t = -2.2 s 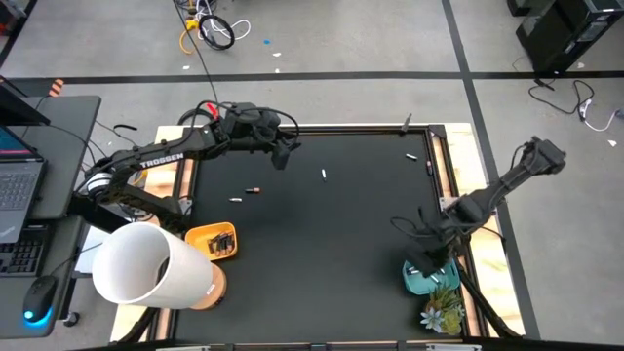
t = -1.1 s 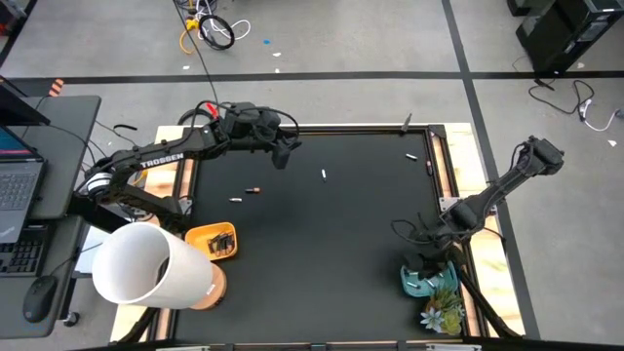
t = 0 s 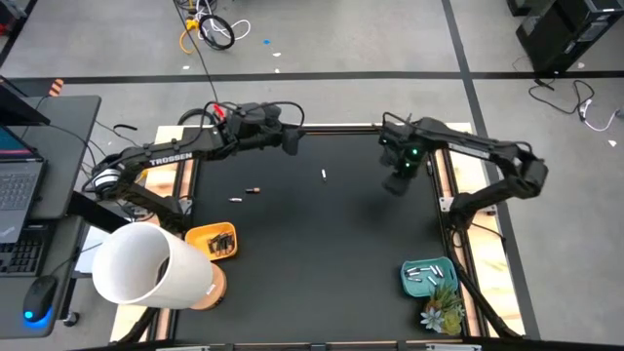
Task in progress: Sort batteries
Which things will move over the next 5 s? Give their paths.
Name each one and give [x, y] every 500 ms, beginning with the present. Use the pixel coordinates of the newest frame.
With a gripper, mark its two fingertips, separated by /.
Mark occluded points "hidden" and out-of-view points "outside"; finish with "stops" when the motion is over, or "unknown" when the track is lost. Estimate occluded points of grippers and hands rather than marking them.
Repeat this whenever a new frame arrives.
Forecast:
robot's right gripper: [395, 190]/[398, 186] [412, 167]/[414, 160] [433, 176]/[436, 162] [431, 182]/[434, 165] [427, 183]/[428, 168] [412, 179]/[419, 170] [409, 167]/[417, 164] [418, 167]/[426, 165] [419, 180]/[426, 175] [430, 176]/[432, 168] [433, 173]/[433, 164]

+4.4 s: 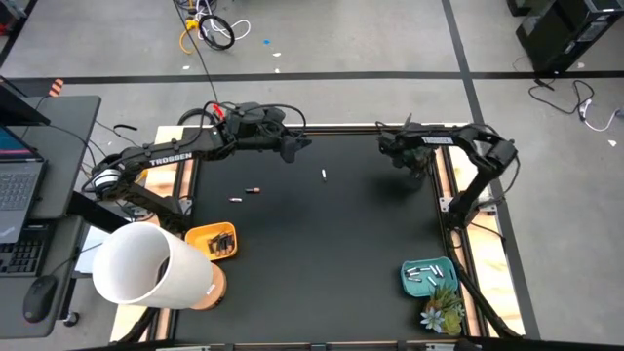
robot's left gripper: [307, 136]/[312, 141] [307, 137]/[312, 141] [307, 137]/[312, 142] [307, 137]/[312, 142] [307, 137]/[312, 141] [307, 137]/[312, 141] [306, 139]/[311, 143] [308, 145]/[312, 150] [309, 151]/[311, 157] stops

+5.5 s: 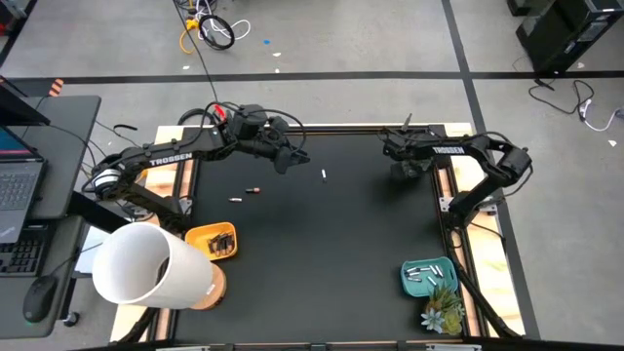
black and copper battery: hidden [395, 172] [384, 171] hidden hidden [372, 175] hidden hidden hidden hidden hidden
robot's right gripper: [420, 172]/[424, 170] [398, 162]/[402, 161] [379, 162]/[389, 161] [379, 169]/[387, 168] [381, 172]/[382, 171] [370, 165]/[370, 165] [354, 184]/[361, 181] [338, 188]/[347, 183] [340, 193]/[347, 189] [344, 194]/[344, 194] [343, 189]/[343, 189]

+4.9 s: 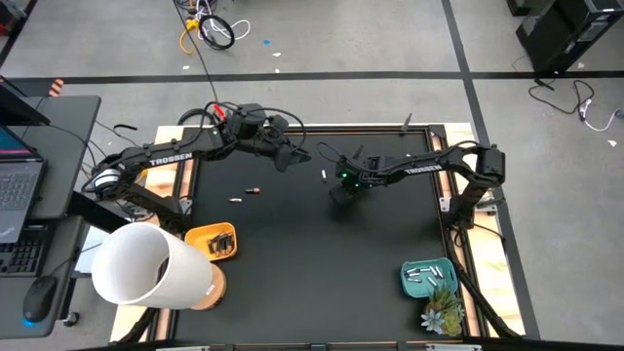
robot's right gripper: [344, 189]/[344, 189] [340, 206]/[343, 203] [340, 194]/[348, 187] [346, 192]/[353, 186] [349, 196]/[354, 192] [347, 193]/[347, 192] [340, 187]/[340, 187] [346, 180]/[351, 173] [351, 180]/[352, 179] [347, 182]/[347, 182] [346, 185]/[346, 185]

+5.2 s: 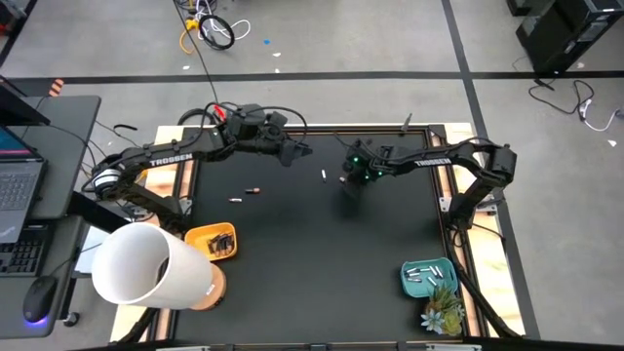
robot's left gripper: [309, 147]/[313, 151] [309, 148]/[313, 152] [310, 149]/[313, 153] [306, 162]/[310, 165] [306, 162]/[310, 166] [307, 161]/[310, 164] [307, 160]/[310, 163] [305, 162]/[308, 166] stops
robot's right gripper: [346, 184]/[348, 181] [345, 187]/[348, 182] [348, 187]/[348, 186] [344, 183]/[344, 183] [336, 194]/[338, 189] [343, 193]/[347, 180] [343, 190]/[346, 181] [335, 187]/[339, 179] [334, 191]/[338, 185] [337, 193]/[341, 187] [339, 197]/[342, 192]

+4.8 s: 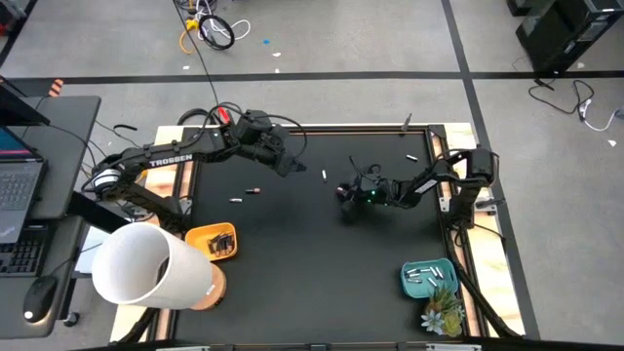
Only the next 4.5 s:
black and copper battery: [344, 191] [344, 190] [348, 192] [351, 187] [339, 162] [337, 141] [337, 126] [330, 133] [303, 164] [277, 195]
robot's left gripper: [302, 166]/[307, 169] [302, 166]/[306, 169] [302, 166]/[306, 169] [304, 164]/[308, 168] [309, 158]/[312, 162] [329, 142]/[329, 147] [334, 136]/[335, 142] [336, 153]/[333, 158] [288, 164]/[289, 170] [245, 168]/[247, 176]
robot's right gripper: [338, 195]/[342, 189] [342, 195]/[343, 194] [343, 194]/[344, 192] [347, 189]/[348, 187] [331, 168]/[332, 166] [332, 129]/[333, 128] [332, 128]/[332, 127] [330, 130]/[330, 129] [310, 167]/[310, 165] [278, 198]/[278, 196]

